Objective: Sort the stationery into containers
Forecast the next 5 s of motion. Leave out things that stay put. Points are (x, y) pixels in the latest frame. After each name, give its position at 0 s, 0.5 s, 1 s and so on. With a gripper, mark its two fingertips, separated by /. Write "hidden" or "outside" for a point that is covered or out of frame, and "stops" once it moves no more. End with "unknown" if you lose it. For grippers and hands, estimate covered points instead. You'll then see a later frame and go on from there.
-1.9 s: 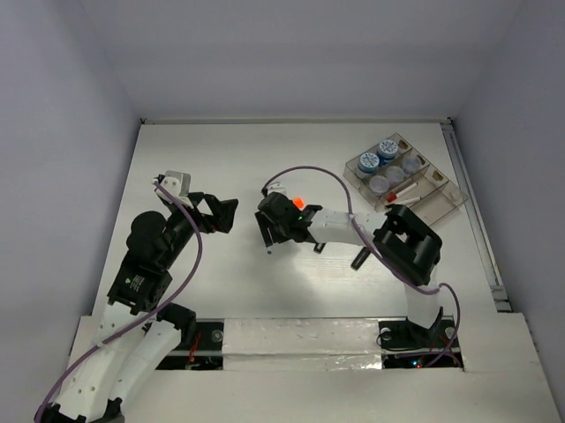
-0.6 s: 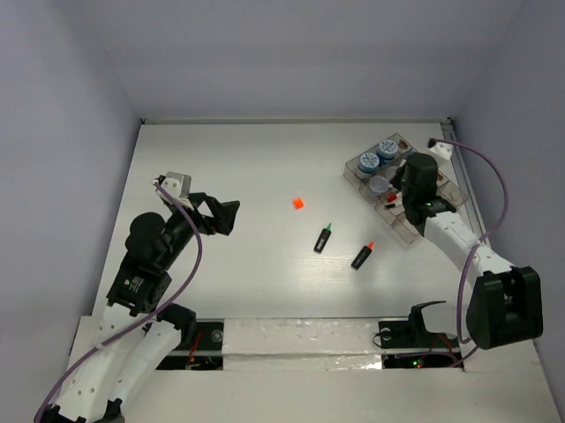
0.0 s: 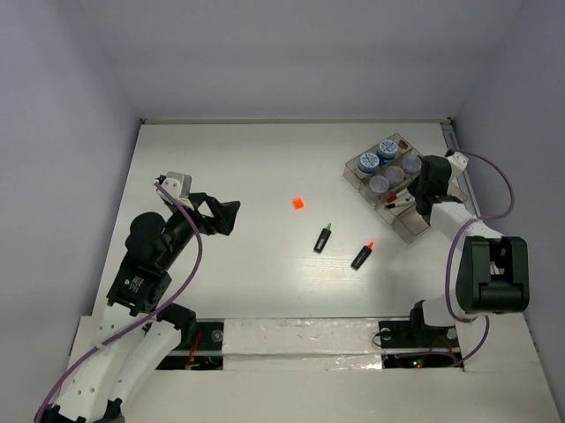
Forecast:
black highlighter with orange tip: (362, 256) (362, 256) (362, 256) (362, 256) (362, 256) (357, 249) (345, 237) (296, 212) (288, 207) (285, 209) (278, 207)
robot's left gripper: (208, 193)/(240, 202) (208, 193)/(240, 201) (207, 194)/(239, 203) (207, 195)/(239, 204) (211, 195)/(242, 206) (229, 200)/(256, 214) (266, 224)/(281, 235) (288, 230)/(300, 237) (281, 221)/(294, 226) (287, 219)/(293, 221) (284, 220)/(286, 220)
robot's right gripper: (419, 183)/(422, 185) (400, 173)/(415, 182) (360, 228)/(381, 233) (351, 251)/(373, 256) (351, 253)/(367, 257) (354, 245)/(361, 247) (346, 229)/(353, 230) (290, 205)/(297, 205) (284, 203)/(290, 203) (277, 210)/(283, 209) (275, 210)/(289, 208)

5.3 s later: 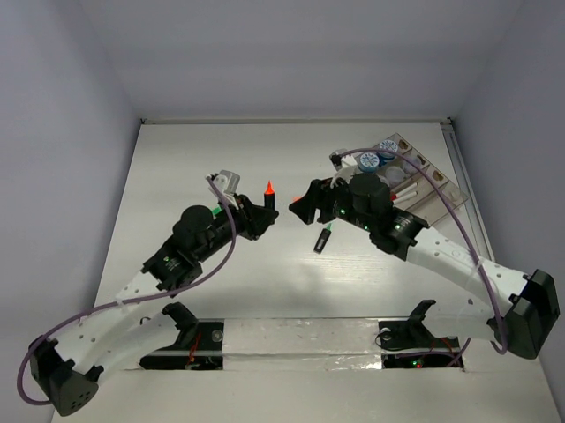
black highlighter with orange tip: (269, 201) (252, 184) (249, 187) (251, 189) (252, 189) (252, 189) (252, 189) (253, 189) (271, 204) (292, 216) (294, 211)
orange highlighter cap: (298, 203) hidden hidden hidden (298, 194) (298, 193) (297, 193) (301, 197) (309, 190) (306, 180) (297, 188)
robot's left gripper: (274, 210)/(277, 211) (257, 193)/(260, 195) (251, 198)/(254, 199) (254, 198)/(257, 200) (253, 197)/(256, 199) (254, 198)/(257, 199) (254, 198)/(257, 199) (254, 198)/(257, 199) (276, 215)/(279, 216) (295, 223)/(297, 224) (297, 220)/(299, 221)
robot's right gripper: (290, 204)/(306, 199) (280, 218)/(297, 214) (277, 211)/(295, 209) (283, 203)/(302, 202) (286, 191)/(305, 191) (289, 191)/(304, 189) (291, 192)/(302, 189) (295, 190)/(301, 188) (304, 179)/(312, 178) (301, 173)/(307, 173) (293, 178)/(299, 178)

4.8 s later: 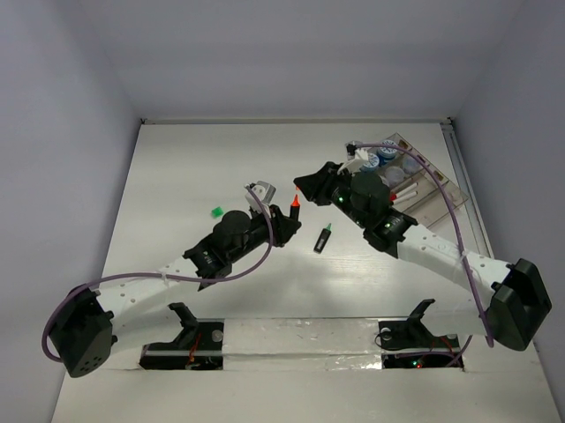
black highlighter with orange tip: (295, 211) (294, 211) (294, 210) (294, 208) (295, 208) (295, 211) (294, 215) (294, 217) (298, 213) (295, 199) (307, 219)
orange highlighter cap: (299, 186) (294, 189) (295, 189) (295, 189) (299, 191) (300, 196) (299, 201) (299, 203) (301, 201) (296, 187) (309, 206)
robot's left gripper: (297, 220)/(299, 221) (297, 219)/(299, 220) (294, 215)/(297, 216) (294, 215)/(297, 216) (296, 215)/(299, 216) (295, 219)/(298, 220) (292, 224)/(295, 225) (297, 223)/(299, 225) (296, 223)/(299, 225) (300, 211)/(303, 212) (312, 228)/(313, 231)
robot's right gripper: (296, 177)/(302, 178) (290, 180)/(297, 180) (290, 184)/(296, 183) (290, 188)/(297, 187) (291, 192)/(298, 191) (291, 198)/(298, 198) (292, 204)/(297, 205) (294, 204)/(299, 205) (294, 208)/(304, 210) (315, 215)/(333, 203) (301, 235)/(312, 214)

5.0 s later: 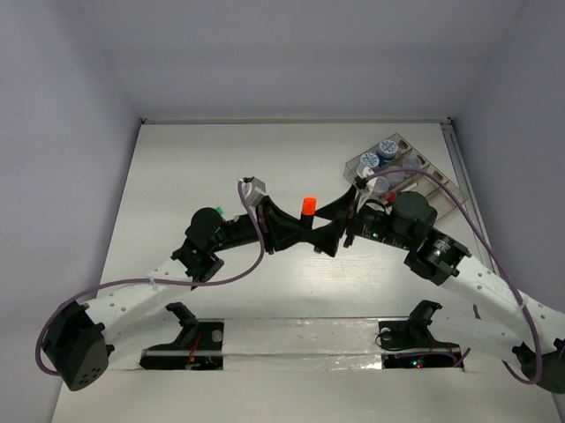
black highlighter with orange tip: (307, 219) (316, 211) (325, 204) (354, 201) (415, 207) (424, 217) stops
orange highlighter cap: (309, 206) (319, 198) (329, 191) (335, 186) hidden hidden (429, 207) hidden (429, 207) stops
robot's left gripper: (312, 227)/(313, 230) (313, 232)/(314, 235) (313, 230)/(314, 238) (275, 212)/(296, 233) (243, 212)/(269, 235) (240, 213)/(267, 235) (238, 212)/(265, 234) (223, 202)/(254, 216) (181, 192)/(217, 193) (184, 191)/(219, 192) (213, 193)/(243, 201)
robot's right gripper: (301, 235)/(313, 212) (299, 234)/(303, 220) (303, 223)/(305, 219) (361, 182)/(366, 183) (432, 201)/(436, 205) (423, 208)/(431, 214) (419, 196)/(435, 209) (316, 216)/(335, 215) (240, 215)/(250, 201) (241, 215)/(250, 202) (307, 209)/(328, 206)

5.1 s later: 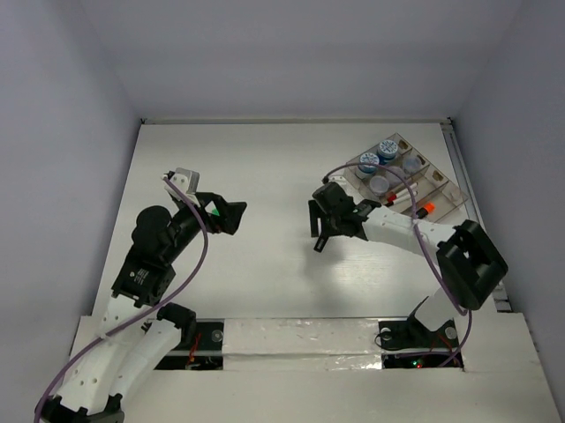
black highlighter with green tip: (323, 239) (328, 238) (324, 234) (288, 207) (279, 211) (274, 211) (267, 206) (238, 183) (212, 165) stops
robot's left gripper: (215, 193)/(245, 202) (220, 195)/(249, 205) (240, 204)/(263, 214) (265, 221)/(279, 224) (275, 223)/(288, 226) (278, 220)/(285, 221) (275, 218)/(277, 218) (240, 188)/(243, 189) (214, 169)/(218, 169) (219, 174)/(222, 174) (222, 176)/(226, 176)
robot's right gripper: (315, 228)/(339, 226) (319, 233)/(335, 233) (320, 227)/(328, 227) (284, 196)/(292, 196) (272, 204)/(279, 202) (269, 204)/(277, 202) (263, 204)/(278, 201) (262, 204)/(273, 191) (225, 215)/(234, 198) (208, 227)/(220, 208) (214, 215)/(220, 208)

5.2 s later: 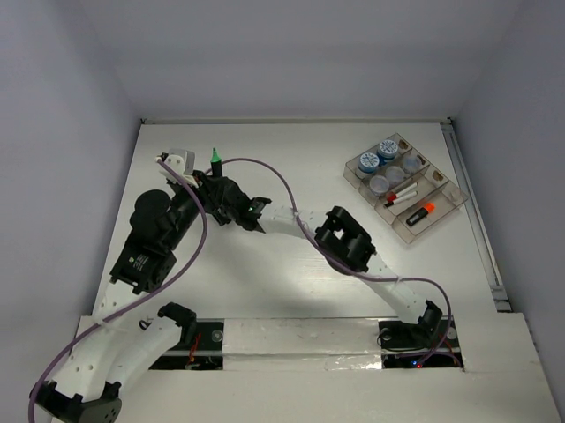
black highlighter with green tip: (216, 167) (225, 170) (229, 171) (228, 170) (228, 170) (228, 170) (229, 170) (252, 196) (276, 209) (293, 213) (296, 210)
green highlighter cap: hidden hidden hidden (297, 225) (298, 224) (298, 223) (300, 225) hidden hidden (306, 188) (299, 190)
robot's left gripper: (222, 176)/(225, 177) (230, 179)/(234, 180) (234, 180)/(237, 181) (233, 180)/(236, 181) (232, 180)/(235, 181) (232, 180)/(235, 181) (233, 180)/(236, 181) (253, 201)/(256, 202) (289, 228)/(292, 229) (297, 222)/(299, 223) (300, 218)/(303, 219)
robot's right gripper: (217, 212)/(224, 206) (291, 223)/(300, 222) (291, 230)/(314, 227) (293, 221)/(307, 205) (294, 237)/(304, 220) (292, 231)/(300, 216) (295, 226)/(299, 221) (302, 217)/(308, 214) (314, 175)/(321, 175) (305, 173)/(312, 173) (295, 181)/(302, 181)

